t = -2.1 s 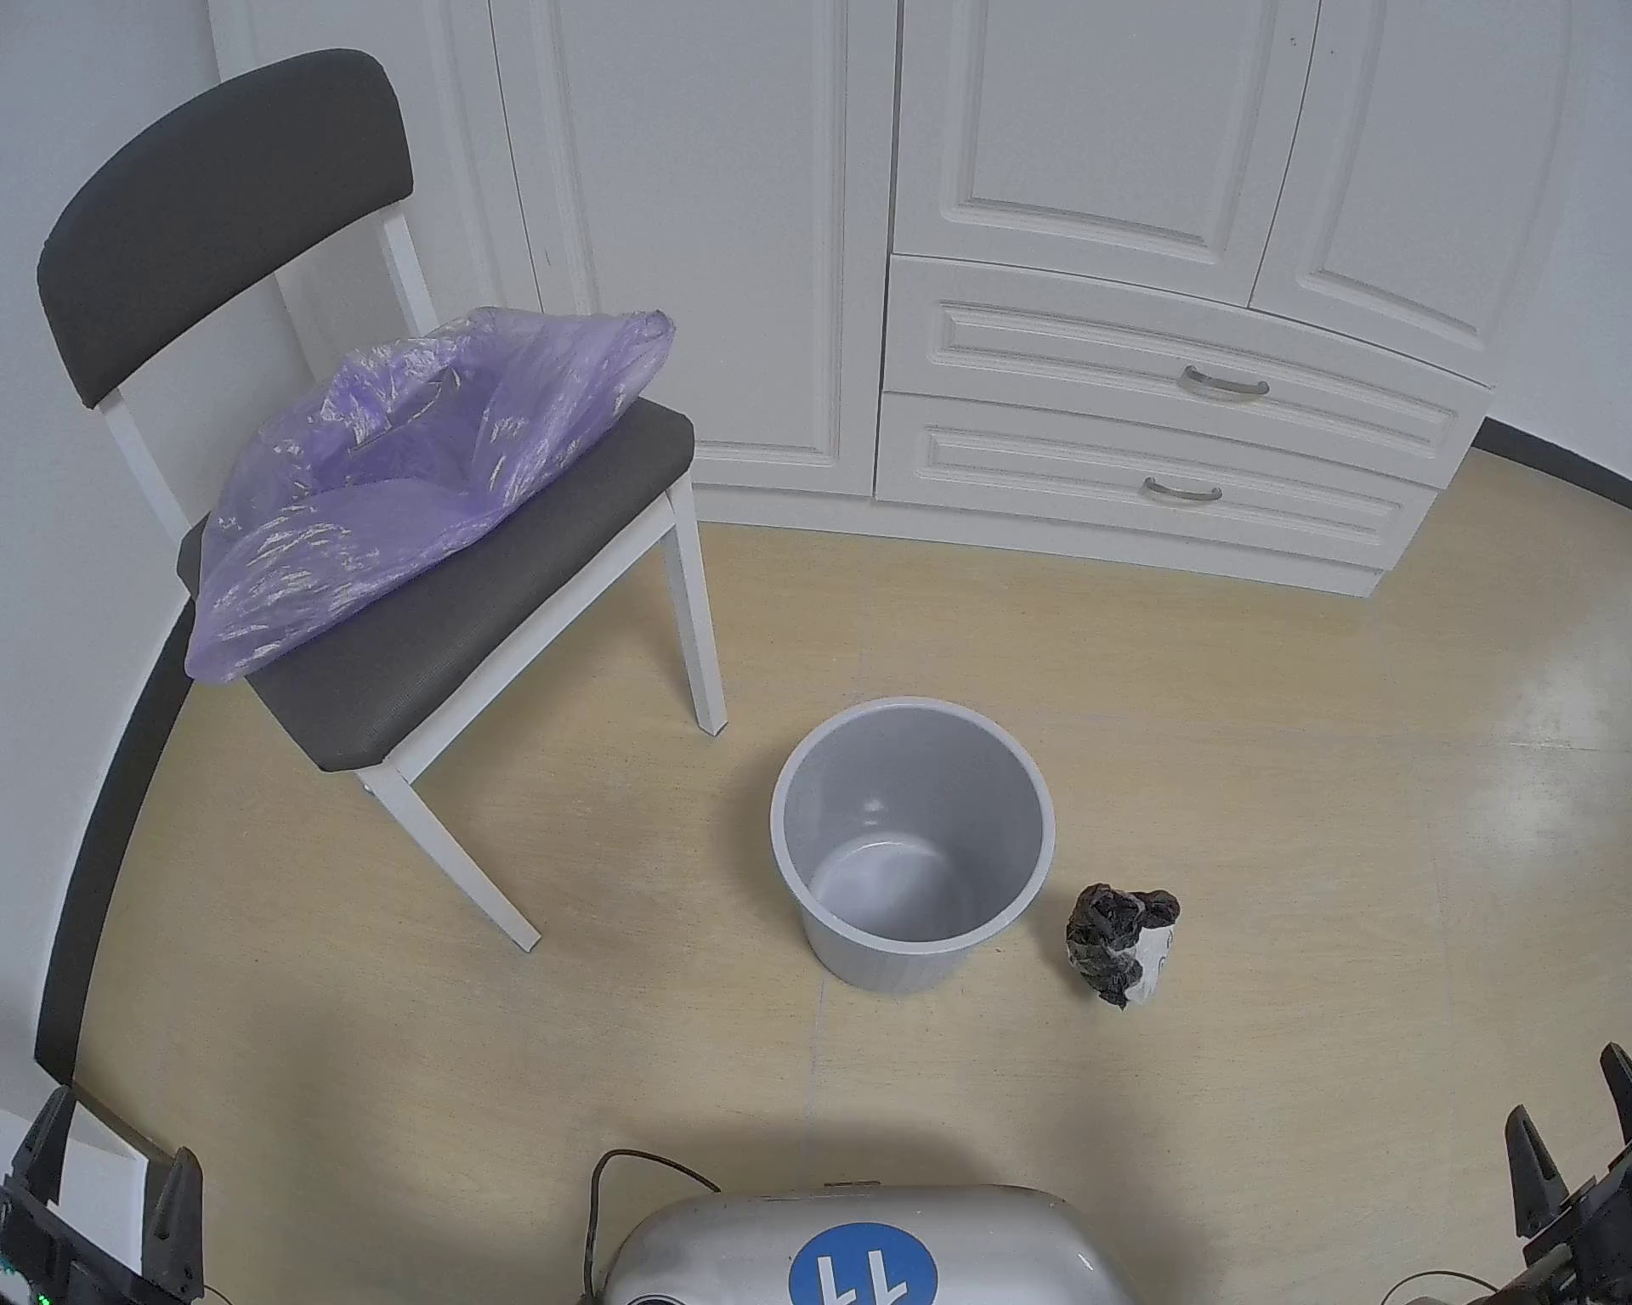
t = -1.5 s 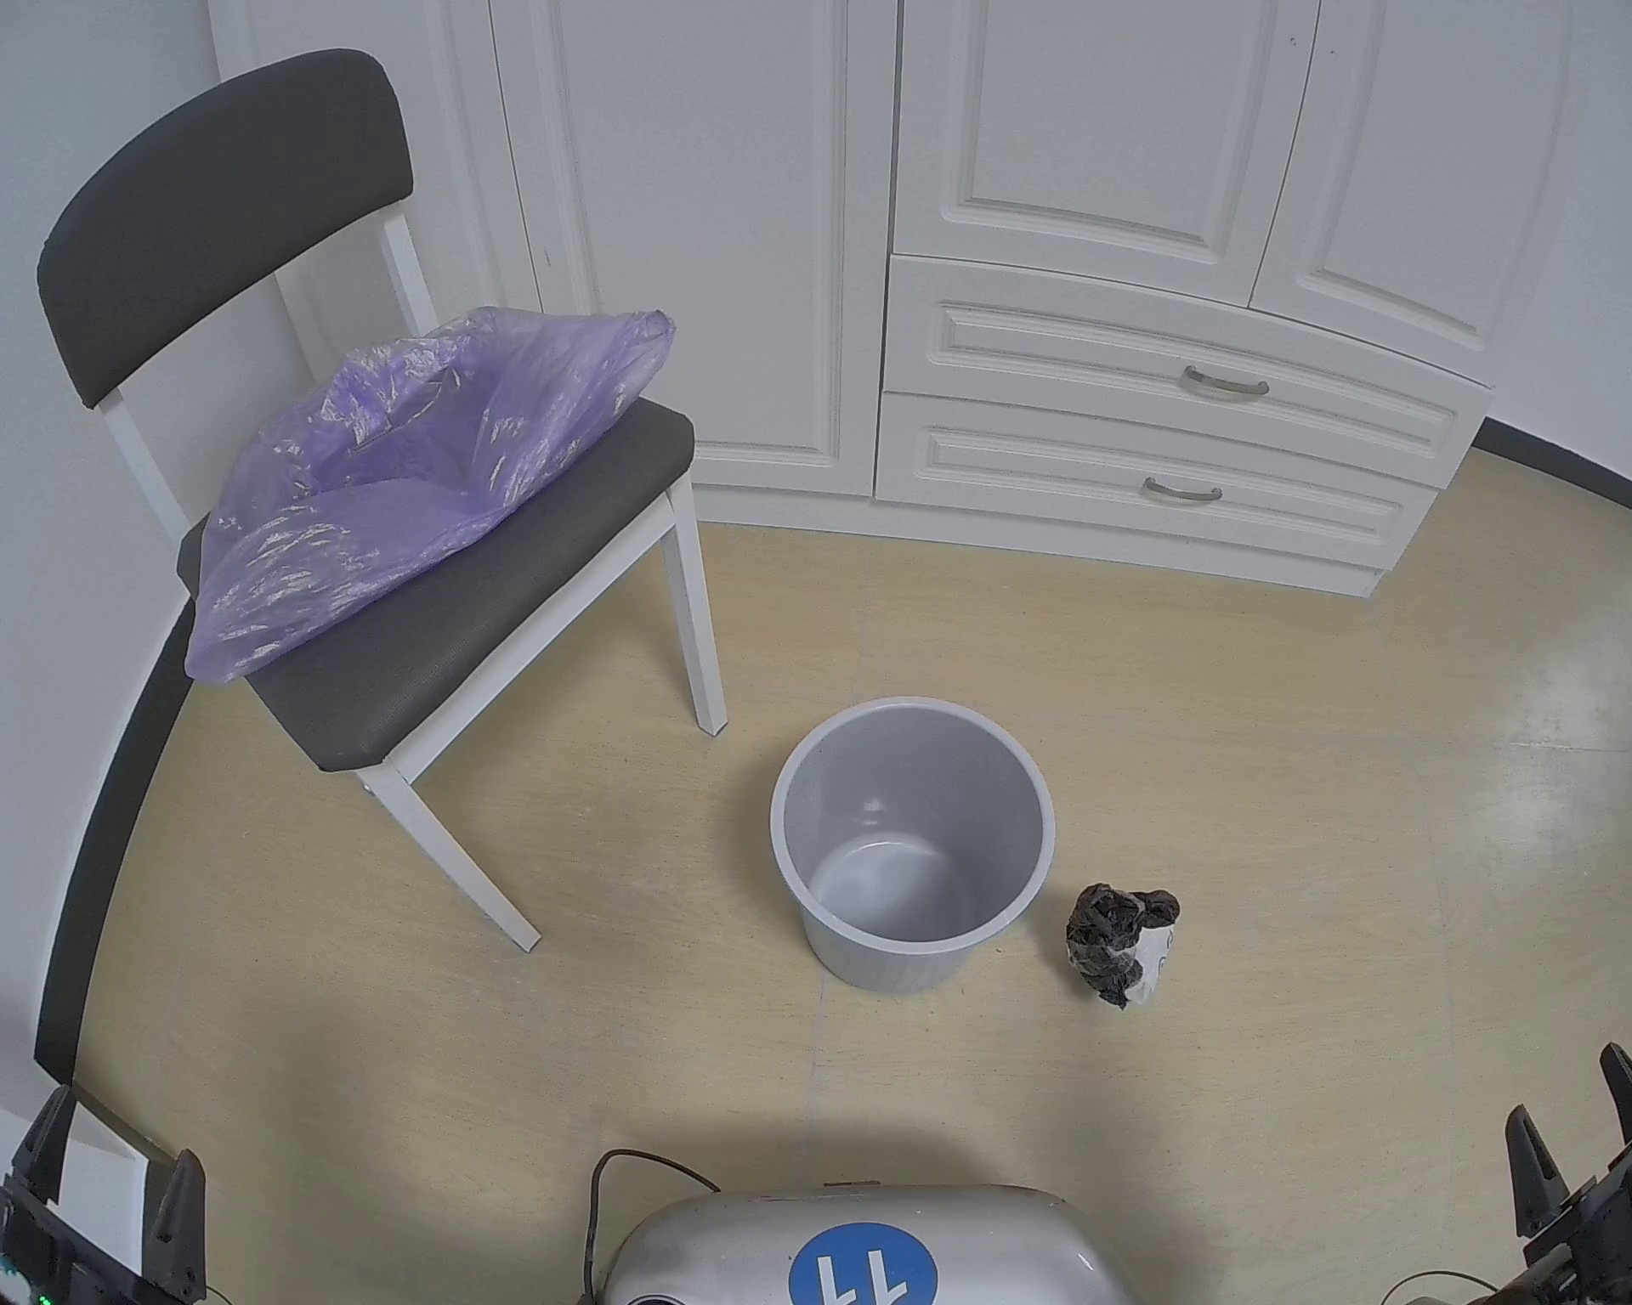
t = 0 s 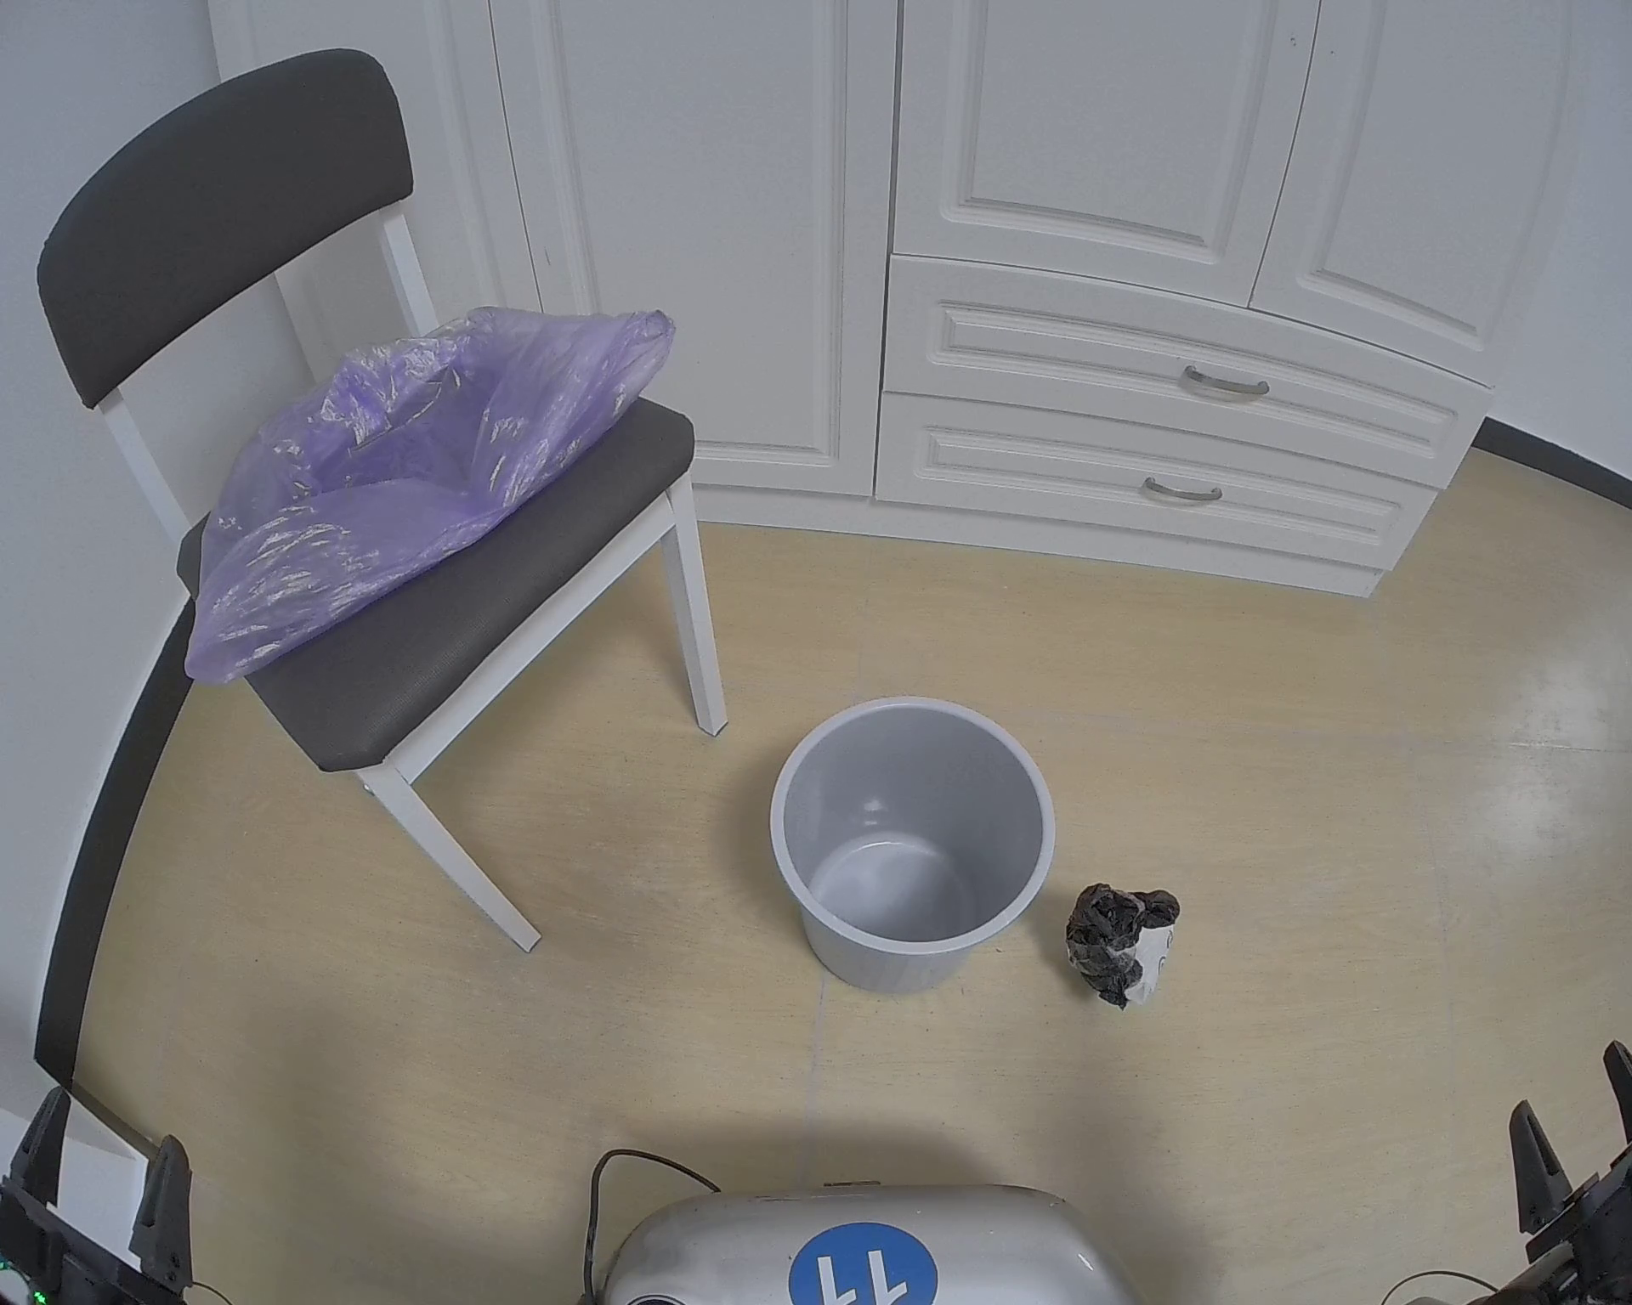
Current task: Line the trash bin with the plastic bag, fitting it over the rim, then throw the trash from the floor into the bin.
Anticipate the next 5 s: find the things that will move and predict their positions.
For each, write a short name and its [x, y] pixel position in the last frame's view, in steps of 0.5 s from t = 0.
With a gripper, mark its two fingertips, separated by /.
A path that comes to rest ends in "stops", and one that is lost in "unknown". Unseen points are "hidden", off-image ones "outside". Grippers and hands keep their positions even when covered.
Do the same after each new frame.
robot's left gripper: [65, 1094]/[172, 1139] [70, 1092]/[186, 1150] [65, 1086]/[183, 1148] [8, 1004]/[111, 1088] outside/[121, 892] [61, 705]/[184, 794] [121, 632]/[230, 703] [137, 561]/[240, 613] [140, 508]/[250, 526] [178, 507]/[290, 530] [229, 477]/[336, 522]
robot's right gripper: [1522, 1108]/[1608, 1051] [1523, 1106]/[1611, 1046] [1569, 1078]/outside [1599, 980]/outside outside [1531, 598]/[1593, 601] [1499, 620]/[1567, 622] [1492, 622]/[1564, 627] [1495, 609]/[1566, 615] stops

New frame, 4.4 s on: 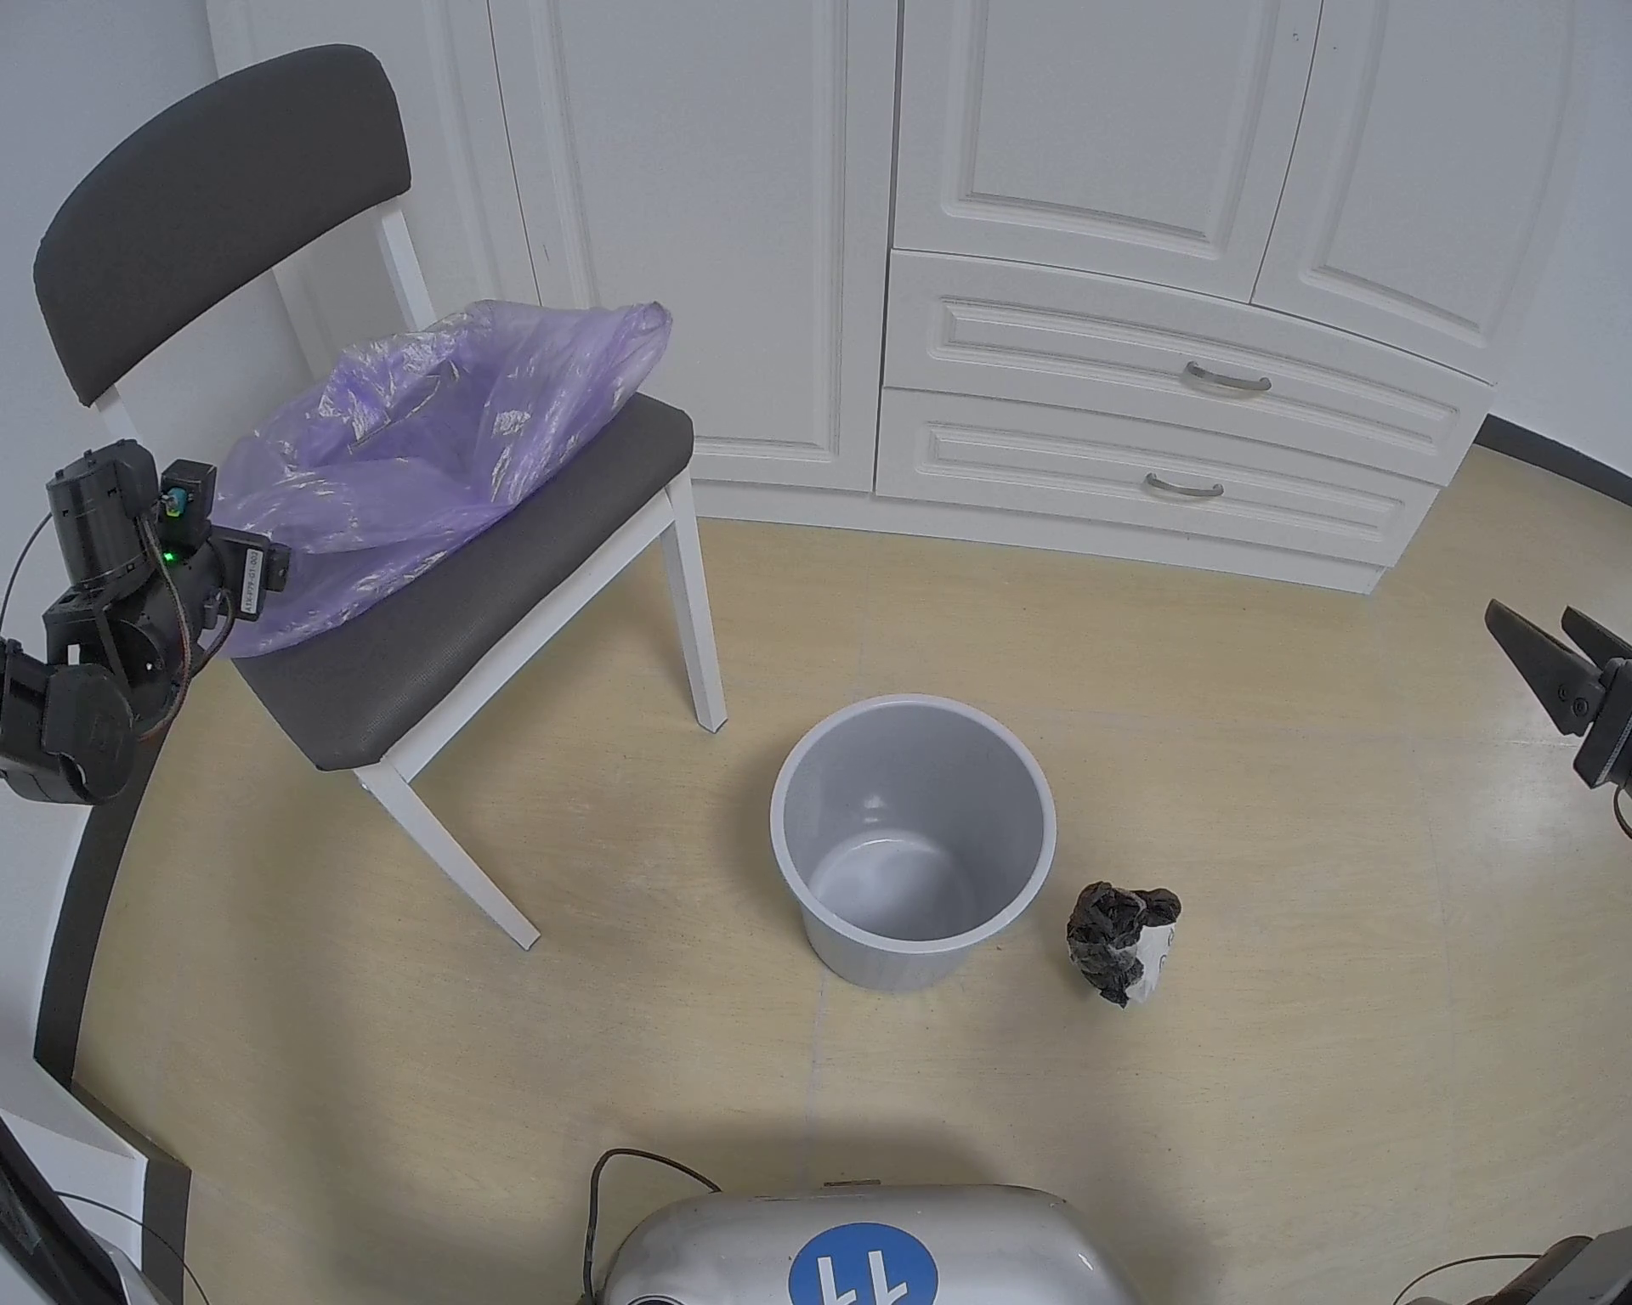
purple plastic bag: [423, 464] [428, 460] [432, 455] [436, 451] [437, 451] [438, 451] [456, 456] [456, 480] [468, 507] [493, 535] [546, 596]
robot's left gripper: [170, 507]/[281, 530] [224, 484]/[333, 522] [249, 465]/[341, 544] [234, 428]/[317, 520] [224, 416]/[302, 511] [272, 461]/[276, 466] [351, 476]/[357, 480] [348, 538]/[355, 541] [389, 576]/[397, 577] [512, 577]/[521, 579] [550, 541]/[560, 544]
robot's right gripper: [1495, 612]/[1567, 618] [1500, 606]/[1570, 613] [1499, 608]/[1570, 615] [1502, 608]/[1572, 613] [1504, 607]/[1574, 612] [1502, 610]/[1572, 614] [1482, 639]/[1555, 621] [1447, 720]/[1541, 651] [1364, 698]/[1467, 620] [1296, 695]/[1401, 638] [1147, 590]/[1281, 597]

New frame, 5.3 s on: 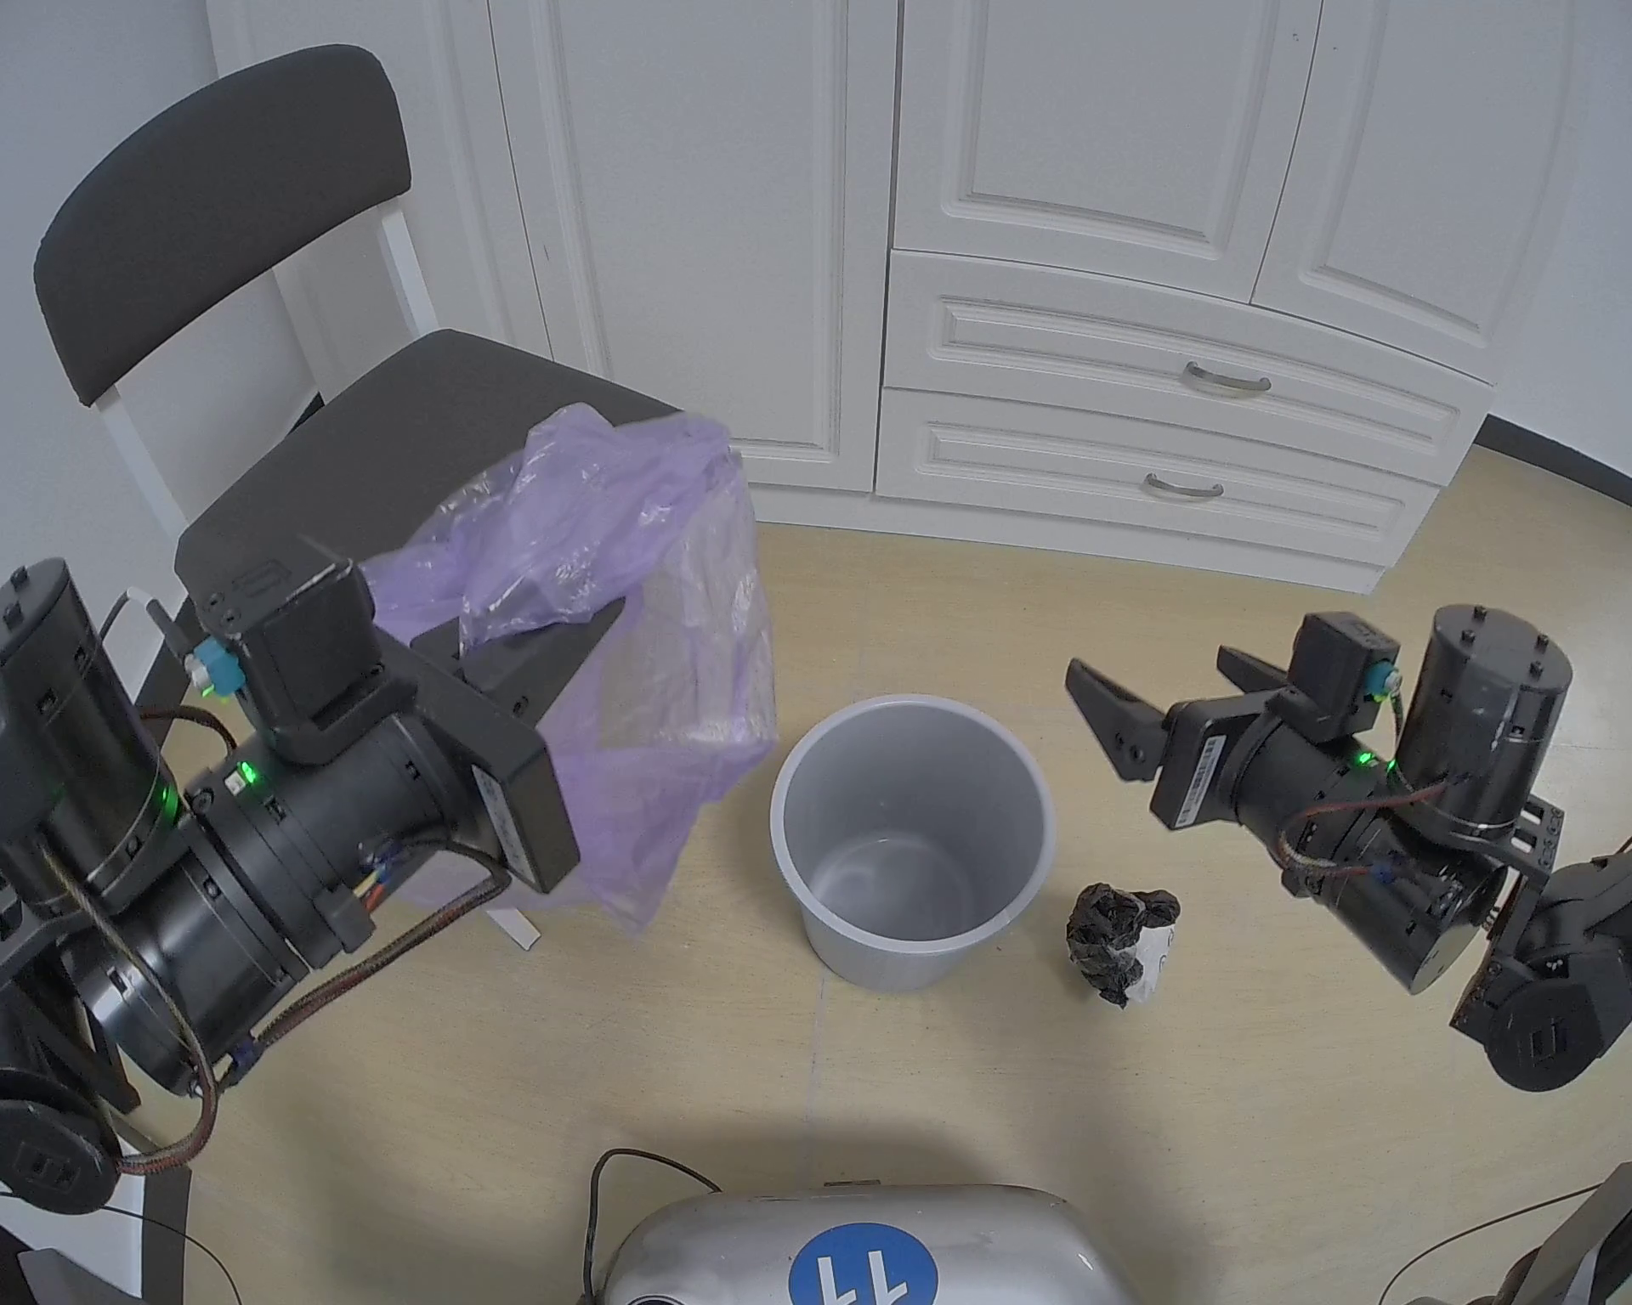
purple plastic bag: [584, 665] [673, 831] [656, 791] [639, 751] [622, 714] [607, 700] [579, 728] [551, 770] [558, 782] [602, 786] [627, 797]
robot's left gripper: [605, 578]/[617, 583] [619, 594]/[630, 600] [621, 570]/[634, 576] [591, 472]/[604, 477] [516, 449]/[529, 456] [403, 399]/[412, 405] [415, 402]/[424, 409] [416, 379]/[425, 384] [486, 445]/[497, 455] [520, 485]/[532, 496] [521, 488]/[534, 500]
robot's right gripper: [1078, 674]/[1219, 661] [955, 852]/[1092, 821] [931, 1003]/[1058, 962] [873, 929]/[987, 918] [855, 933]/[947, 914] [869, 975]/[958, 955] [924, 889]/[1006, 872] [918, 898]/[1001, 883] [865, 923]/[957, 908] [889, 875]/[980, 866] [930, 854]/[982, 847]

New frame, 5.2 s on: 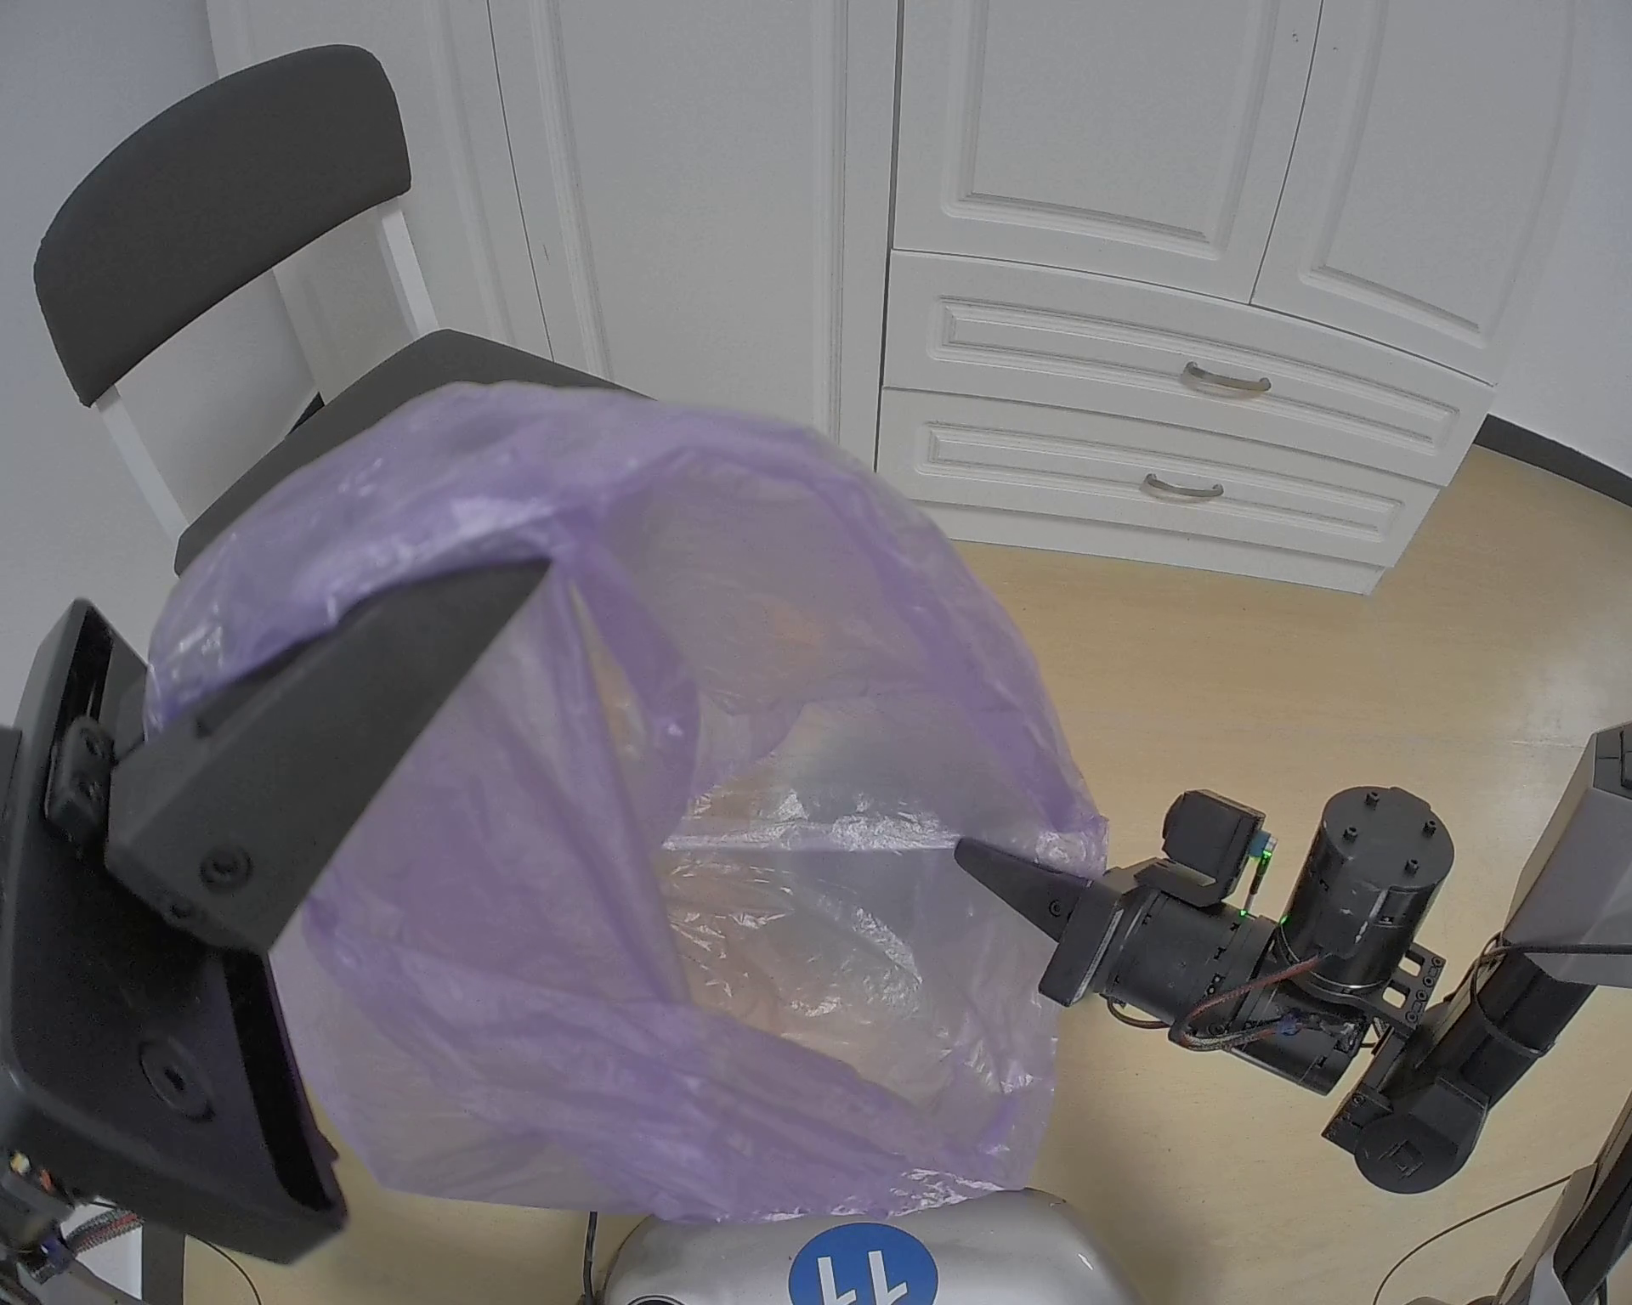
purple plastic bag: [632, 803] [625, 826] [604, 818] [599, 793] [615, 792] [632, 791] [648, 790] [806, 843] [964, 896] [1017, 916] [940, 891]
robot's left gripper: [522, 489]/[535, 501] [521, 491]/[533, 503] [496, 470]/[508, 481] [484, 469]/[496, 480] [485, 470]/[496, 480] [485, 470]/[496, 481] [511, 499]/[524, 510] [619, 644]/[634, 658] [706, 743]/[719, 753] [703, 771]/[713, 778] [608, 753]/[617, 759]
robot's right gripper: [964, 852]/[969, 851] [924, 892]/[1004, 867] [924, 965]/[1017, 918] [942, 946]/[1034, 902] [945, 909]/[1037, 872] [995, 880]/[1013, 873] [1041, 829]/[1045, 827] [1118, 765]/[1123, 764] [1299, 801]/[1306, 798] [1353, 790]/[1360, 786] [1273, 820]/[1281, 816]

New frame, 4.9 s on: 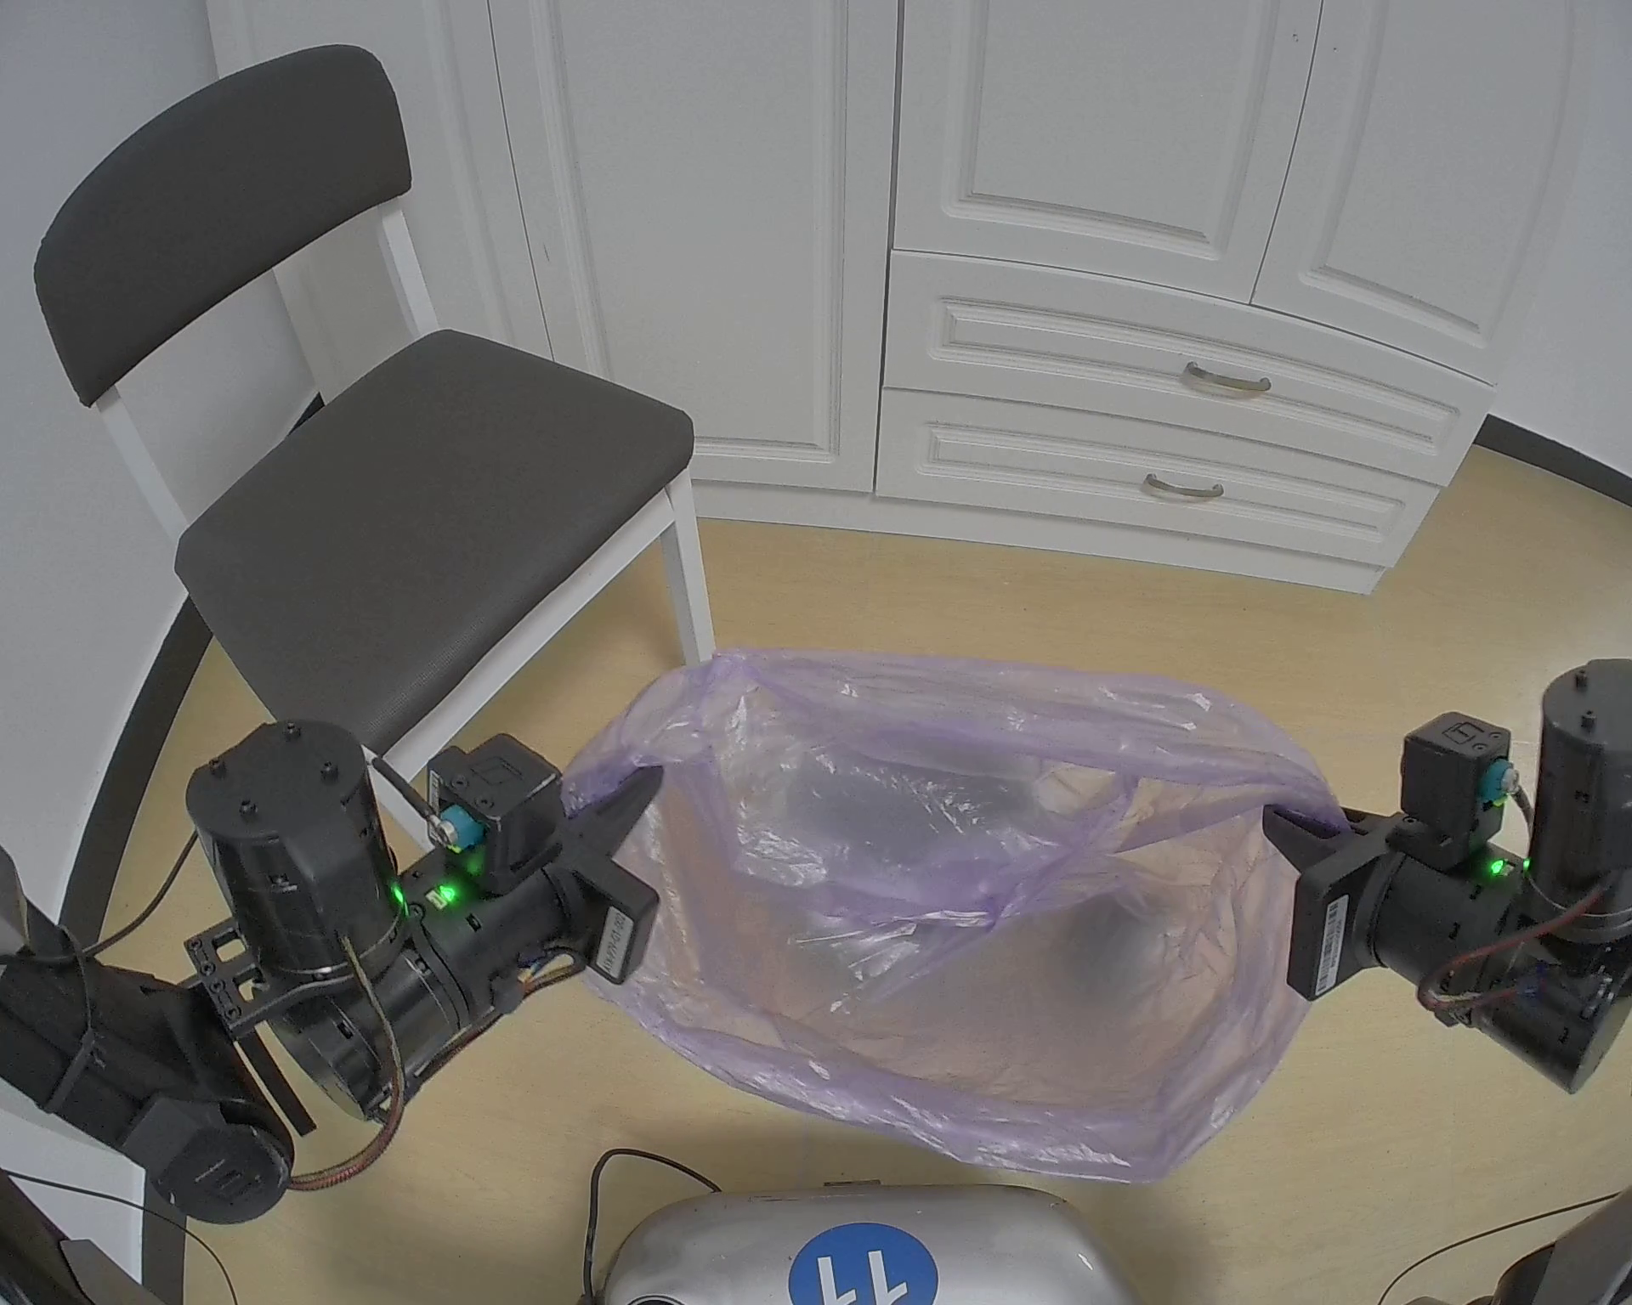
purple plastic bag: [951, 900] [898, 854] [898, 831] [894, 820] [896, 809] [903, 798] [959, 754] [949, 767] [938, 780] [927, 793] [930, 802]
robot's left gripper: [642, 763]/[651, 769] [547, 709]/[555, 714] [506, 668]/[514, 673] [471, 656]/[479, 660] [455, 652]/[463, 655] [496, 619]/[504, 623] [688, 627]/[697, 632] [862, 661]/[873, 666] [891, 658]/[902, 662] [929, 632]/[939, 634] [952, 655]/[961, 656]
robot's right gripper: [1273, 816]/[1280, 812] [1289, 820]/[1297, 817] [1320, 848]/[1327, 844] [1346, 863]/[1353, 858] [1368, 858]/[1374, 854] [1359, 796]/[1366, 792] [1274, 672]/[1282, 670] [1140, 729]/[1148, 725] [1111, 845]/[1118, 840] [1042, 779]/[1049, 777] [1046, 779]/[1053, 778]

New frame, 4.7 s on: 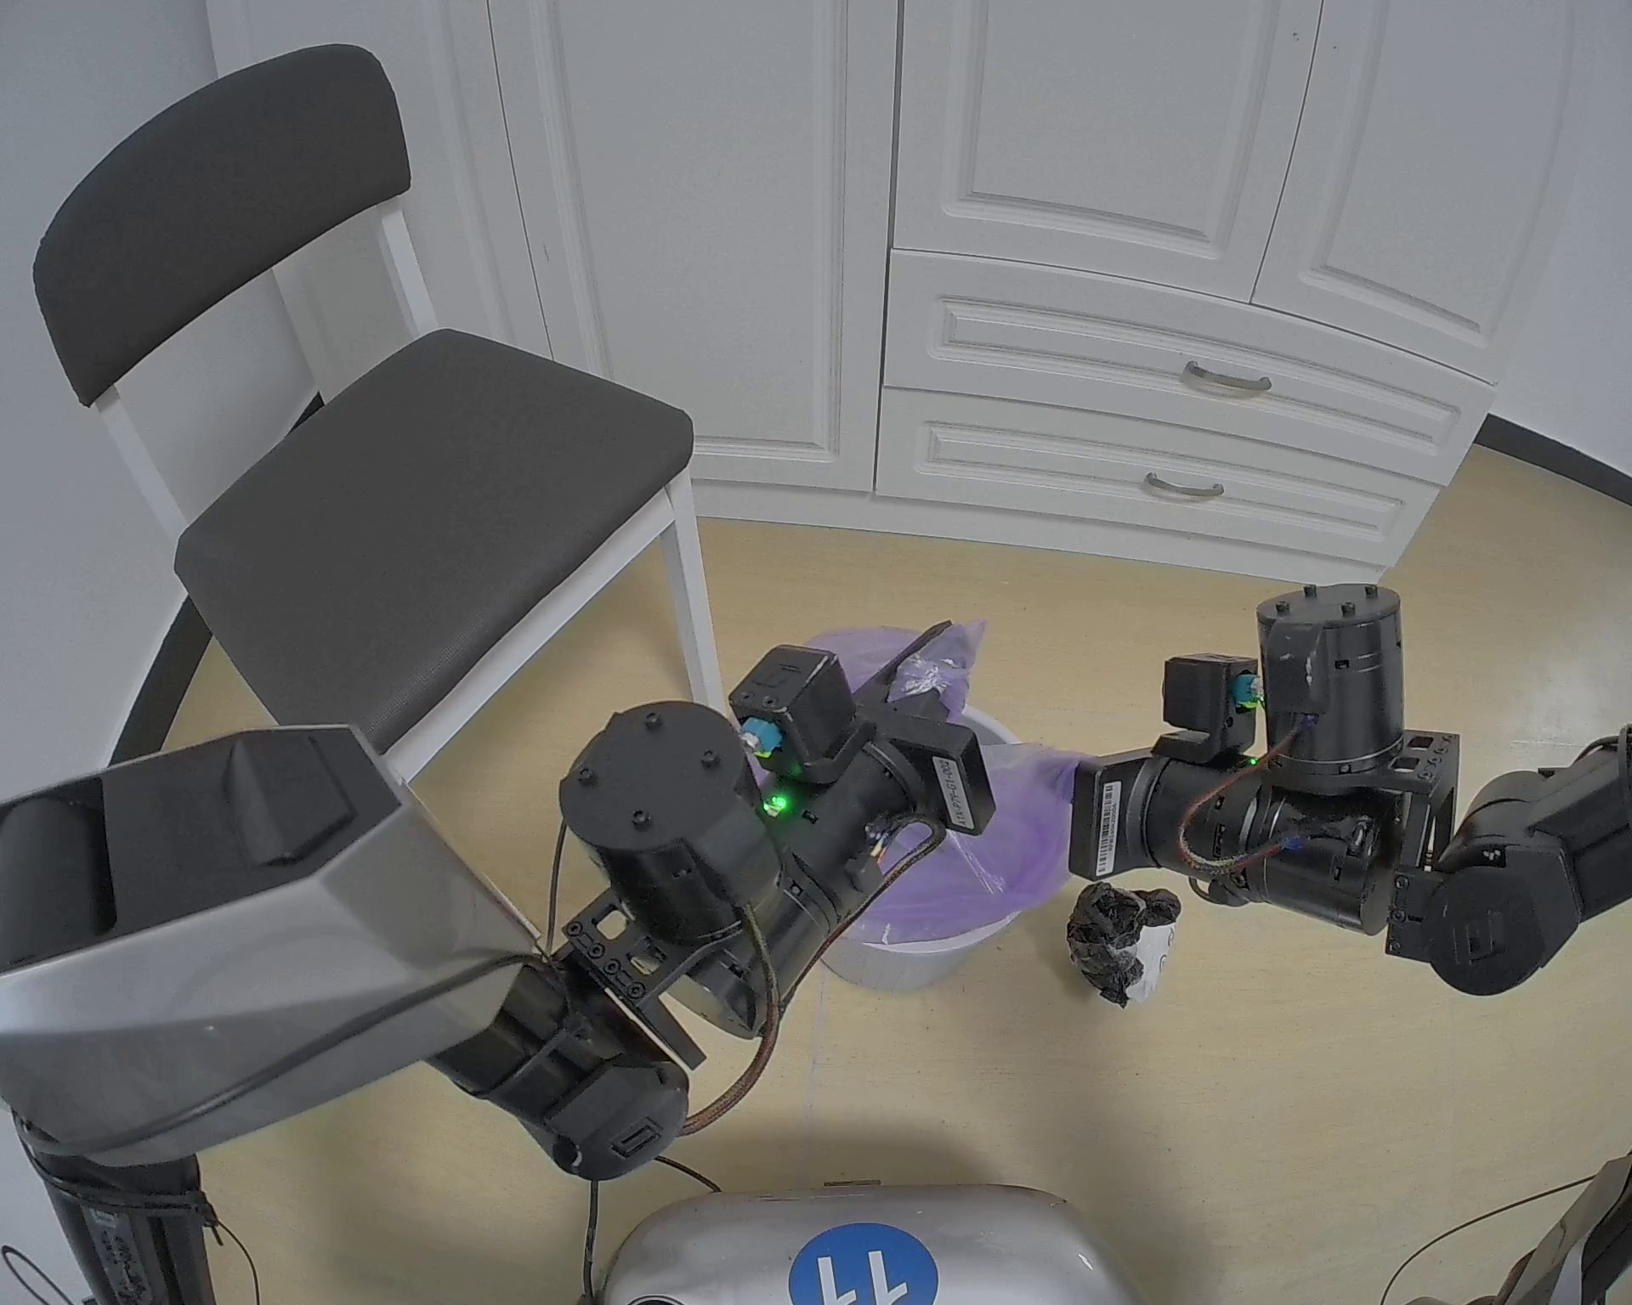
purple plastic bag: [923, 798] [934, 804] [935, 801] [921, 782] [913, 805] [921, 811] [937, 817] [945, 821] [943, 823] [928, 826] [915, 818]
robot's left gripper: [946, 635]/[955, 636] [951, 662]/[960, 663] [991, 658]/[999, 659] [1001, 686]/[1008, 687] [997, 699]/[1004, 700] [1008, 699]/[1015, 699] [980, 673]/[987, 673] [930, 665]/[937, 665] [837, 661]/[843, 661] [739, 699]/[745, 701] [672, 686]/[677, 688]
robot's right gripper: [1045, 772]/[1052, 771] [1050, 784]/[1056, 783] [1057, 785]/[1063, 785] [1018, 785]/[1024, 785] [970, 816]/[976, 816] [1004, 793]/[1009, 794] [1059, 811]/[1064, 811] [1128, 804]/[1133, 803] [1172, 822]/[1177, 821] [1185, 834]/[1190, 833] [1193, 827]/[1197, 825]

